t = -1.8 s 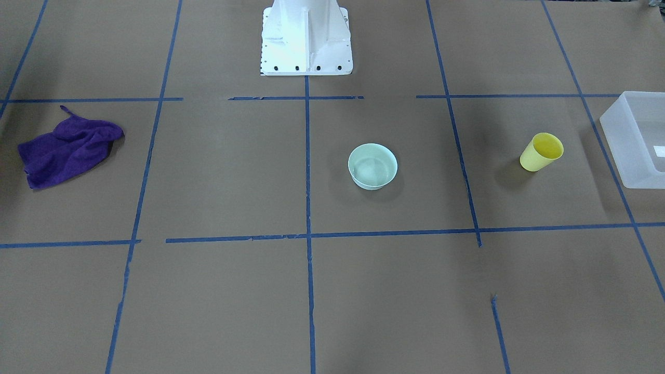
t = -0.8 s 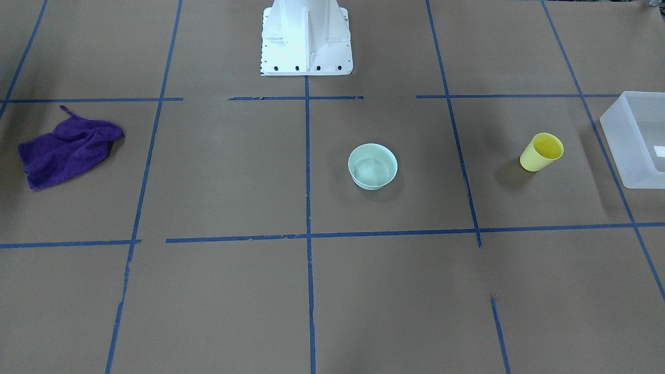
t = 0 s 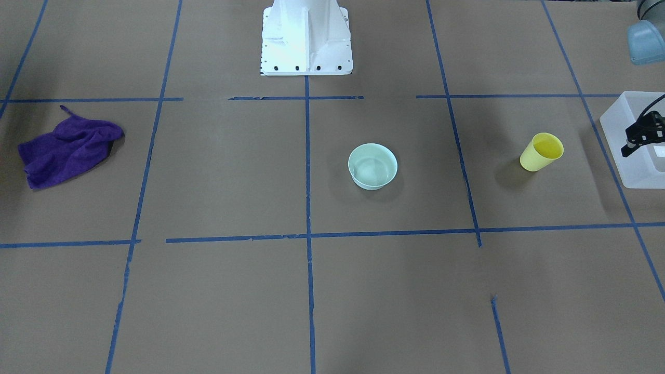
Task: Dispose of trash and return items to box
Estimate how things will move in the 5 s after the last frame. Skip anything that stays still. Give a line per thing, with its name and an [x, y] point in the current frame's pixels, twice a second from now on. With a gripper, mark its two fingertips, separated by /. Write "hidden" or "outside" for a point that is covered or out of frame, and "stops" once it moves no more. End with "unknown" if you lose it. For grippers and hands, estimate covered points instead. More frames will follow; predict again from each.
yellow cup: [541, 152] [541, 152] [541, 152] [541, 152] [541, 152] [540, 149] [550, 143] [573, 135] [609, 136] [645, 138] hidden
robot's left gripper: outside/[623, 154] [607, 152]/[572, 147] [589, 152]/[556, 148] [579, 152]/[546, 148] [567, 153]/[544, 149] [553, 152]/[552, 152] [557, 145]/[556, 144] [591, 137]/[590, 137] [644, 139]/[642, 139] outside outside
robot's right gripper: outside outside outside outside outside outside outside outside [63, 157]/[27, 154] [105, 151]/[71, 146] [110, 144]/[76, 140]

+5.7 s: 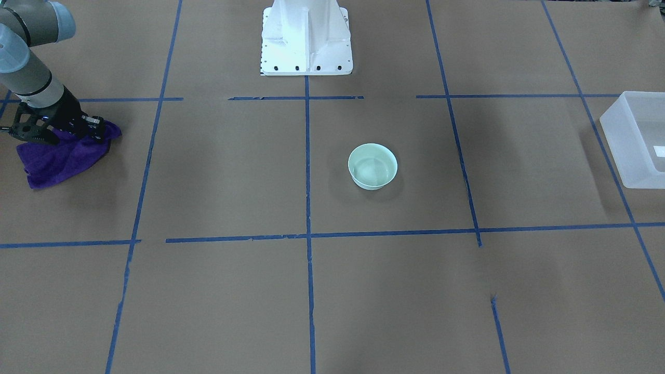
purple cloth: [66, 150] [68, 150] [57, 139] [43, 127] [28, 132] [13, 138] [1, 142] hidden hidden hidden hidden
robot's left gripper: outside outside outside outside outside outside outside/[664, 139] outside/[657, 140] outside/[652, 120] outside outside
robot's right gripper: [103, 139]/[83, 136] [95, 134]/[93, 134] [78, 116]/[76, 116] [25, 103]/[22, 103] outside outside outside outside outside outside outside

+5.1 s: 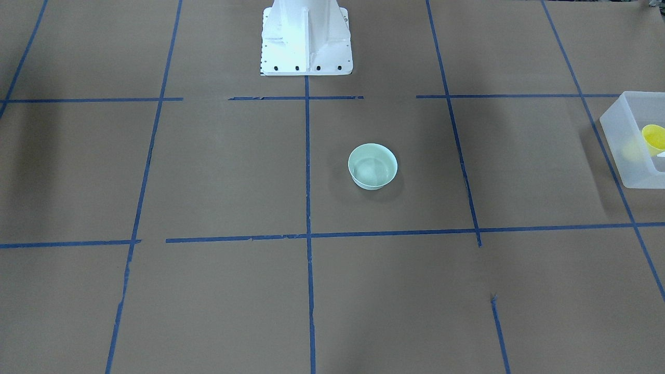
mint green bowl: [372, 166] [372, 166] [372, 166] [372, 166] [372, 166] [372, 166] [372, 166] [376, 164] [388, 159] [400, 154] [434, 154]
robot's left gripper: outside outside/[625, 131] [565, 145]/[528, 141] [487, 153]/[452, 152] [448, 157]/[415, 159] [427, 155]/[394, 158] [414, 155]/[383, 158] [404, 161]/[379, 162] [389, 161]/[388, 161] [399, 149]/[398, 149] [447, 154]/[446, 154]

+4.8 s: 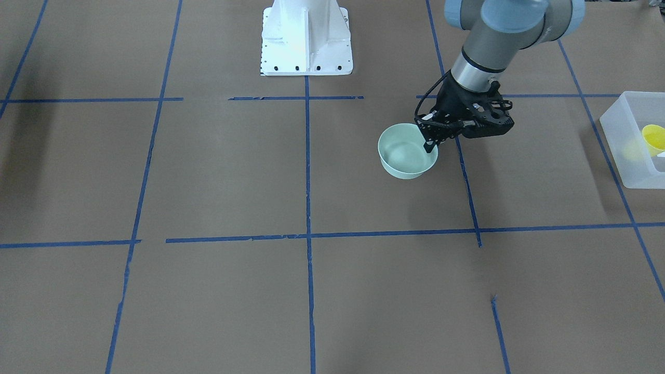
mint green bowl: [407, 151] [487, 159] [566, 168] hidden hidden hidden hidden hidden hidden hidden hidden
robot's left gripper: [427, 149]/[426, 150] [491, 163]/[490, 163] [571, 173]/[569, 172] outside outside outside outside outside outside outside outside

